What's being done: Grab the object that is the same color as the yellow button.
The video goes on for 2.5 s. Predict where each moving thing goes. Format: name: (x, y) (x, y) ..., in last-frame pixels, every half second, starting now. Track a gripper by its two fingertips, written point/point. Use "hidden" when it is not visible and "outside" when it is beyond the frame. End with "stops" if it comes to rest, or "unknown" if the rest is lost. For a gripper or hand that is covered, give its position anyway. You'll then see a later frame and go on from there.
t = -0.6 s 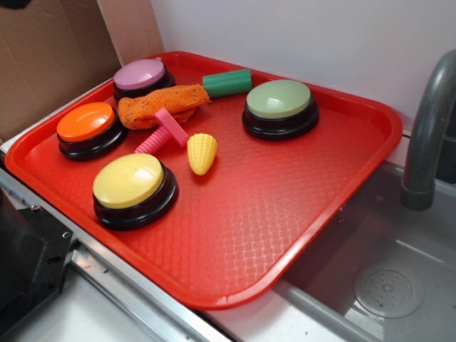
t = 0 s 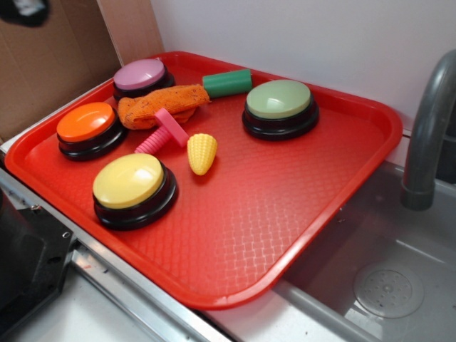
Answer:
yellow toy corn: (202, 153) (202, 153) (202, 153) (201, 153) (196, 153) (185, 148)
robot's right gripper: (2, 17)/(41, 26) (98, 69)/(155, 73) (167, 134)/(224, 135) (172, 154)/(227, 152) (184, 162)/(225, 160) (172, 136)/(209, 145)

